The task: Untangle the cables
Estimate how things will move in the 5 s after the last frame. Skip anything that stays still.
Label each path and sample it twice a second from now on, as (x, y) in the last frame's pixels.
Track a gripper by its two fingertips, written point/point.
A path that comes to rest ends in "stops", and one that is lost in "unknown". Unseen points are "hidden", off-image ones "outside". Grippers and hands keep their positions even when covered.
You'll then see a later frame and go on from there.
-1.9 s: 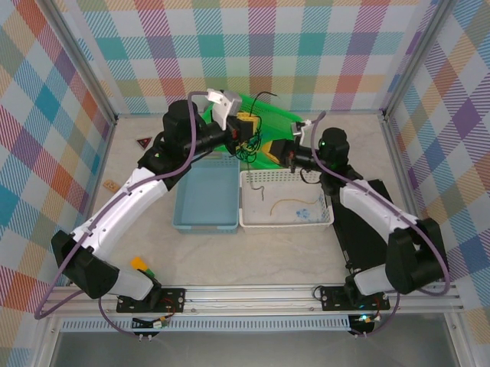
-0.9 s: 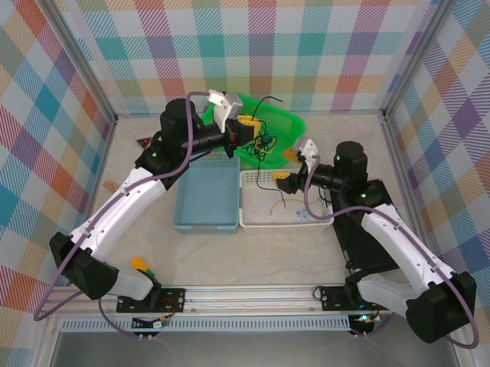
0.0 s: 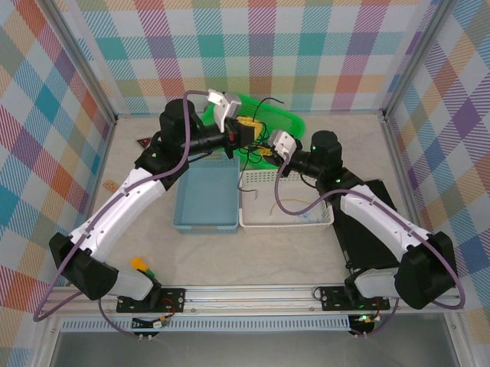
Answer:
black cable: (260, 131) (264, 129) (273, 130) (279, 133) (275, 138) (273, 135) (269, 120) (261, 94) (260, 93) (210, 87) (163, 86)
black cable: (251, 161) (256, 159) (265, 162) (273, 169) (272, 175) (270, 170) (268, 157) (273, 137) (299, 132) (324, 136) (344, 138)
black cable: (258, 144) (264, 138) (272, 137) (278, 141) (274, 146) (272, 143) (272, 131) (277, 111) (304, 102) (335, 113) (361, 122)
green cable: (260, 145) (264, 141) (268, 143) (271, 151) (268, 157) (266, 153) (266, 138) (274, 116) (300, 111) (331, 117) (356, 121)
green cable: (264, 141) (272, 137) (281, 137) (287, 141) (285, 145) (284, 140) (282, 126) (286, 107) (316, 100) (344, 111) (367, 119)
yellow cable: (260, 144) (271, 142) (281, 143) (287, 146) (284, 150) (283, 146) (280, 133) (285, 116) (309, 111) (339, 120) (363, 126)
robot's left gripper: (260, 125)/(260, 125) (235, 112)/(251, 127) (223, 113)/(241, 134) (205, 105)/(220, 128) (246, 107)/(249, 131) (270, 112)/(269, 128) (269, 90)/(269, 90) (238, 64)/(239, 64) (197, 80)/(197, 80) (191, 95)/(191, 96) (123, 79)/(124, 79)
robot's right gripper: (263, 147)/(263, 147) (273, 141)/(274, 139) (276, 146)/(277, 144) (282, 151)/(282, 149) (278, 157)/(278, 155) (277, 154)/(276, 153) (276, 136)/(276, 135) (286, 118)/(287, 116) (312, 116)/(313, 115) (320, 122)/(321, 122) (372, 138)/(373, 139)

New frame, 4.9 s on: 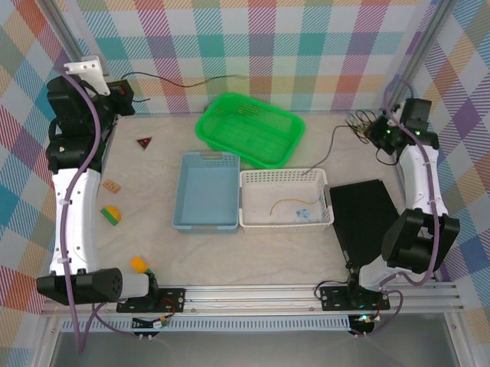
black cable: (167, 82) (149, 103) (163, 105) (168, 121) (189, 150) (207, 186) stops
black cable: (344, 138) (346, 138) (346, 128) (345, 127) (322, 134) (285, 144) (264, 139) (248, 138) (250, 137) (249, 141) (244, 143)
black cable: (361, 122) (363, 120) (359, 108) (353, 104) (325, 108) (281, 115) (259, 113) (245, 111) (247, 109) (253, 112) (270, 115)
green cable: (356, 122) (354, 118) (350, 107) (345, 104) (318, 110) (276, 120) (253, 124) (239, 123) (241, 122) (247, 124) (266, 122)
green cable: (367, 120) (368, 117) (369, 106) (365, 102) (337, 103) (294, 106) (271, 103) (258, 100) (261, 98) (267, 101) (283, 102)
yellow cable: (363, 127) (363, 125) (358, 115) (354, 112) (329, 113) (290, 117) (269, 118) (255, 117) (257, 115) (262, 118) (277, 117)
robot's left gripper: (127, 82)/(128, 82) (126, 75)/(126, 75) (139, 74)/(139, 74) (142, 90)/(142, 90) (166, 135)/(180, 137) (169, 141)/(187, 147) (211, 149)/(222, 160) (212, 147)/(225, 151) (226, 152)/(235, 156) (251, 157)/(252, 158) (218, 155)/(218, 155)
robot's right gripper: (367, 133)/(368, 134) (368, 130)/(369, 131) (367, 118)/(368, 119) (360, 116)/(361, 117) (345, 120)/(346, 121) (294, 124)/(295, 125) (267, 126)/(268, 126) (258, 123)/(259, 122) (261, 119)/(262, 118) (261, 129)/(263, 128) (285, 119)/(287, 119)

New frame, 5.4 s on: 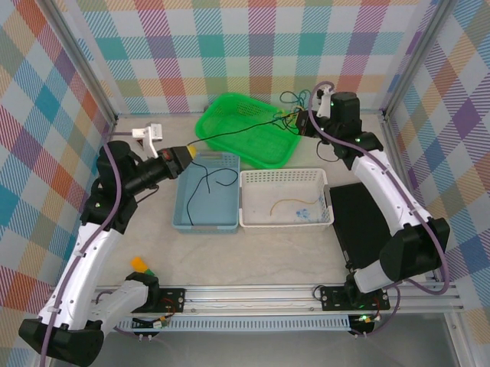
black cable: (227, 143) (214, 139) (173, 143) (159, 136) (157, 137) (168, 147) (194, 188) (207, 193) stops
black cable: (290, 114) (312, 111) (329, 112) (331, 114) (329, 116) (327, 120) (323, 122) (299, 136) (269, 155) (264, 157) (262, 153)
green cable: (283, 119) (301, 113) (317, 114) (319, 115) (317, 119) (316, 124) (313, 128) (296, 147) (272, 174) stops
green cable: (301, 100) (323, 100) (341, 104) (344, 106) (343, 108) (342, 110) (337, 112) (310, 128) (277, 153) stops
yellow cable: (291, 115) (311, 113) (328, 116) (330, 117) (330, 120) (329, 123) (326, 127) (303, 143) (280, 162) stops
robot's left gripper: (193, 148)/(194, 148) (168, 145)/(169, 145) (136, 125)/(136, 124) (136, 113)/(136, 113) (136, 115)/(136, 114) (140, 118)/(141, 118) (167, 141)/(189, 135) (201, 131)/(218, 137) (221, 127)/(239, 145) (228, 136)/(240, 166) (243, 147)/(243, 148)
robot's right gripper: (302, 118)/(303, 118) (320, 116)/(321, 117) (340, 120)/(341, 121) (338, 121)/(339, 122) (337, 123)/(338, 124) (335, 128)/(336, 129) (334, 131)/(336, 132) (309, 143)/(310, 143) (284, 159)/(284, 157) stops

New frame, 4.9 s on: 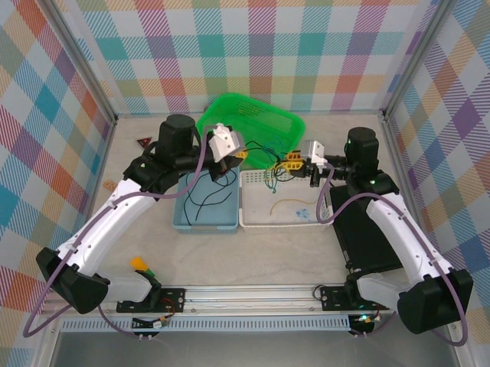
black cable: (265, 156) (252, 143) (228, 133) (195, 125) (198, 131) (199, 126) (201, 127) (200, 167) (194, 195) stops
green cable: (272, 177) (275, 160) (251, 150) (208, 155) (188, 174) stops
green cable: (276, 156) (280, 156) (295, 155) (318, 153) (315, 151) (315, 151) (315, 150) (313, 151) (313, 154) (320, 155) (326, 156)
yellow cable: (279, 166) (282, 156) (302, 145) (323, 139) (322, 138) (322, 138) (322, 137) (320, 139) (321, 143) (327, 146) (333, 149)
robot's left gripper: (246, 152)/(246, 153) (224, 127)/(224, 127) (215, 124)/(216, 124) (166, 109)/(166, 109) (165, 109)/(165, 110) (168, 105)/(168, 105) (180, 100)/(180, 100) (172, 137)/(192, 144) (157, 143)/(187, 144) (143, 163)/(164, 153) (155, 172)/(170, 162)
robot's right gripper: (283, 163)/(283, 161) (291, 152)/(292, 150) (306, 143)/(307, 142) (329, 139)/(330, 139) (330, 138)/(331, 138) (329, 138)/(330, 138) (330, 137)/(331, 137) (328, 138)/(329, 138) (325, 141)/(326, 141) (334, 125)/(335, 126) (344, 146)/(345, 147)

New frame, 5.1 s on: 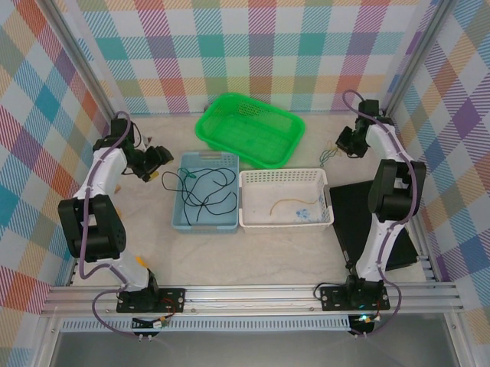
black cable: (194, 195) (195, 195) (196, 195) (196, 192) (196, 190) (198, 190) (201, 190) (204, 190) stops
yellow cable: (334, 150) (336, 151) (336, 151) (336, 151) (337, 153) (338, 155) stops
robot's left gripper: (157, 172)/(170, 162) (173, 177)/(182, 167) (180, 174)/(185, 168) (181, 169)/(183, 167) (182, 167)/(182, 166) (181, 166)/(182, 165) (182, 167)/(183, 167) (177, 170)/(188, 164) (163, 167)/(175, 165) (171, 169)/(178, 176) (169, 169)/(174, 179)
robot's right gripper: (345, 149)/(346, 150) (347, 152)/(348, 153) (347, 152)/(348, 153) (347, 152)/(348, 153) (345, 152)/(348, 155) (339, 153)/(350, 161) (326, 139)/(338, 145) (324, 141)/(336, 147) (322, 142)/(334, 147) (315, 142)/(326, 145) (314, 143)/(325, 147)

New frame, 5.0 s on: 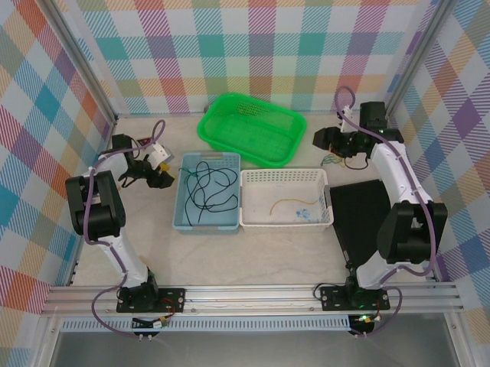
green cable: (189, 172) (189, 172) (189, 172) (189, 172) (189, 166) (183, 136) (221, 119) (232, 124) (238, 127) (237, 124) (237, 122)
robot's left gripper: (169, 169)/(175, 179) (172, 167)/(174, 176) (177, 169)/(178, 178) (180, 169)/(179, 173) (179, 168)/(179, 169) (173, 141)/(173, 141) (214, 130)/(214, 130) (225, 137)/(226, 137) (230, 140)/(231, 140) stops
robot's right gripper: (314, 143)/(325, 147) (316, 143)/(327, 148) (320, 143)/(330, 148) (323, 143)/(333, 148) (325, 140)/(335, 147) (323, 138)/(332, 143) (274, 147)/(278, 145) (265, 137)/(267, 144) (245, 136)/(246, 145) (240, 130)/(240, 140) (240, 138)/(240, 138)

